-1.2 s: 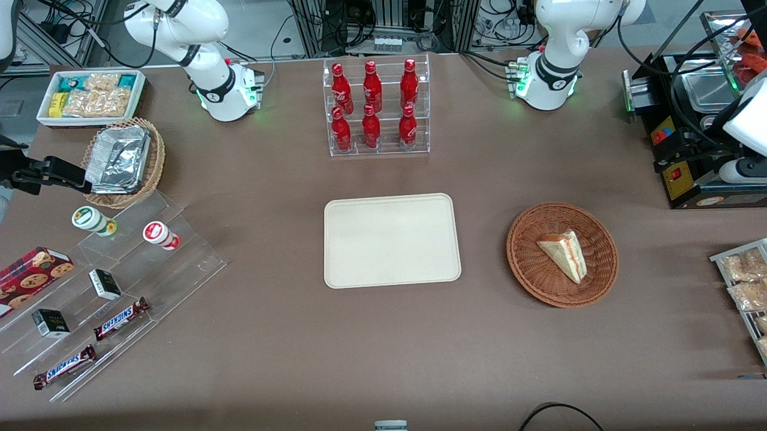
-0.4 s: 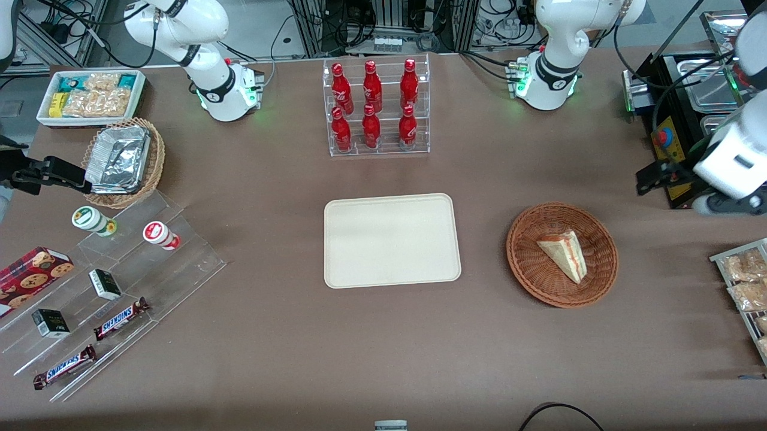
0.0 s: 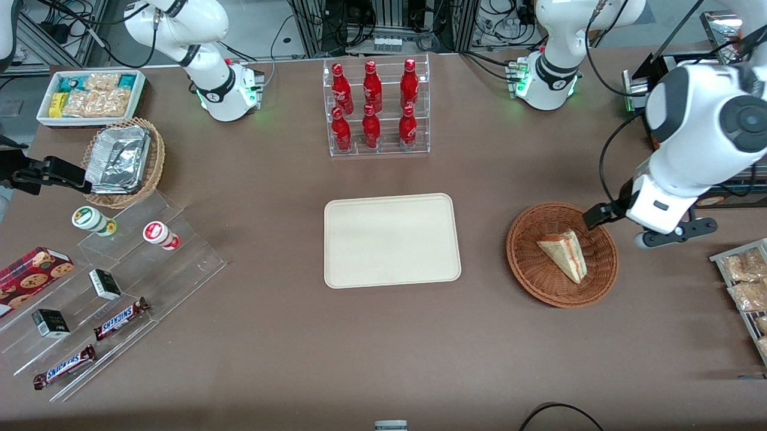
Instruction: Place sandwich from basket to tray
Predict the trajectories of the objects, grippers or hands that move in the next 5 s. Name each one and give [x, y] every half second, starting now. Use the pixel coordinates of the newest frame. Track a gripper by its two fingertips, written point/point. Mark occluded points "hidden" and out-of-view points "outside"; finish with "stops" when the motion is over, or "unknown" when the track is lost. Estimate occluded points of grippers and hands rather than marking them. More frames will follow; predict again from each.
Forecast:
triangular sandwich: [566, 255] [566, 255] [566, 255] [566, 255] [566, 255] [567, 258] [537, 251] [497, 240] [449, 238] [412, 243] [394, 245]
gripper: [590, 225]/[630, 216] [572, 240]/[603, 225] [563, 242]/[591, 228] [557, 246]/[583, 231] [552, 249]/[578, 234] [557, 250]/[568, 243] [569, 241]/[577, 236] [508, 219]/[515, 216] [437, 212]/[444, 211] [402, 226]/[408, 225] [388, 232]/[394, 232]

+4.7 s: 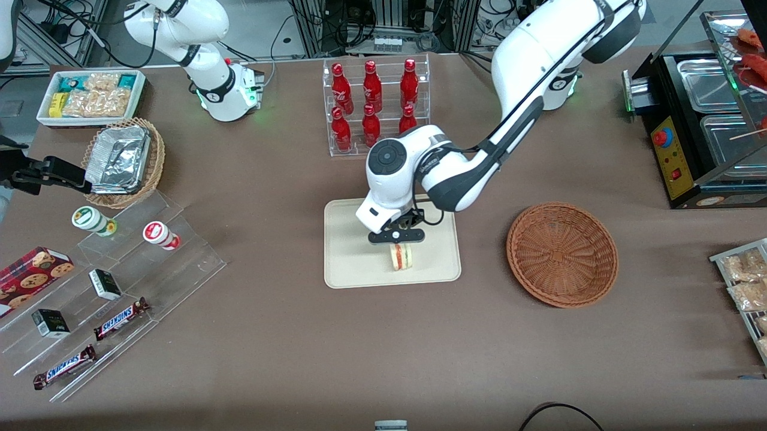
triangular sandwich: [400, 245] [387, 244] stops
gripper: [396, 230]/[402, 229] [385, 231]/[391, 230] [383, 227]/[388, 227] [376, 229]/[397, 227] [387, 233]/[422, 223] [427, 223]/[464, 206] [492, 214]/[533, 197] [550, 204]/[595, 191] [607, 187]/[655, 181] [661, 164]/[712, 162] [670, 146]/[722, 144]

